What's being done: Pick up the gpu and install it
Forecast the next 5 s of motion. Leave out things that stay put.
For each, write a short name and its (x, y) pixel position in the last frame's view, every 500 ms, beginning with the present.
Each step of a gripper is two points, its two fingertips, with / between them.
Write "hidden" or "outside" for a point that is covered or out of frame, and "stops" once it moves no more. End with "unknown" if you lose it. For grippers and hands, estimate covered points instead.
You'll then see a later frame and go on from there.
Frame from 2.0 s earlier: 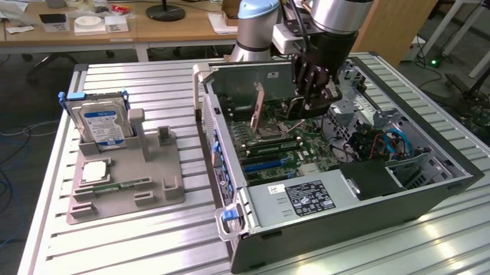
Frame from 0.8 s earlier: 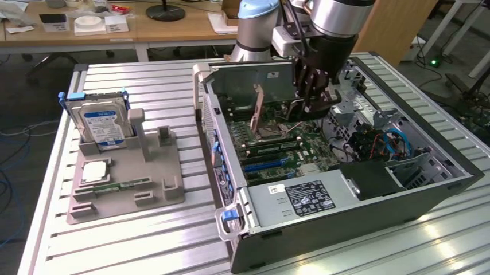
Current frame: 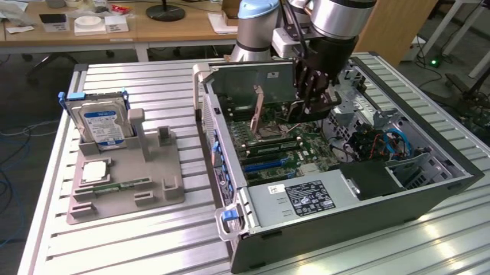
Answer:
graphics card with metal bracket: (289, 119) (288, 120) (288, 121) (287, 121) (285, 123) (283, 126) (282, 128) (280, 130) (279, 132) (278, 134) (277, 136)
gripper: (299, 112)/(302, 119) (299, 113)/(302, 119) (298, 113)/(302, 119) (298, 114)/(301, 121) (295, 116)/(299, 123) (292, 120)/(295, 127) (291, 122)/(294, 129) (290, 125)/(294, 131) (288, 127)/(291, 133) stops

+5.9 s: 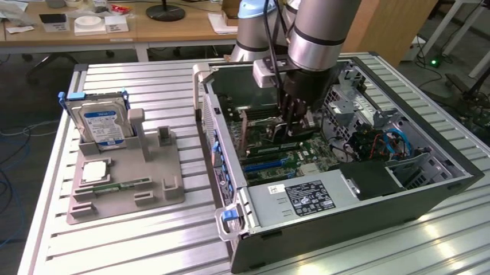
graphics card with metal bracket: (274, 140) (272, 142) (271, 143) (270, 145) (269, 146) stops
gripper: (284, 134)/(287, 140) (282, 136)/(285, 142) (281, 137)/(284, 144) (280, 138)/(283, 145) (279, 140)/(282, 146) stops

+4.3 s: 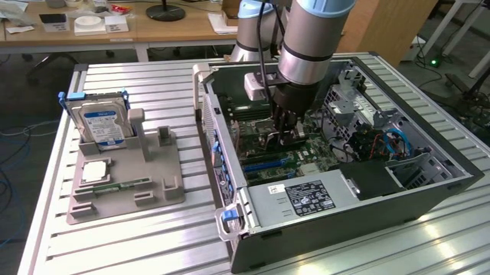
graphics card with metal bracket: (266, 147) (266, 148) (266, 148) (266, 149) (266, 150) (265, 151) (265, 153) (264, 154) (263, 155) stops
gripper: (277, 142)/(279, 148) (276, 142)/(279, 149) (277, 143)/(279, 149) (277, 144)/(280, 150) (276, 144)/(279, 151) (276, 145)/(278, 152) (275, 147)/(278, 153) (274, 148)/(277, 155) (272, 150)/(275, 157) stops

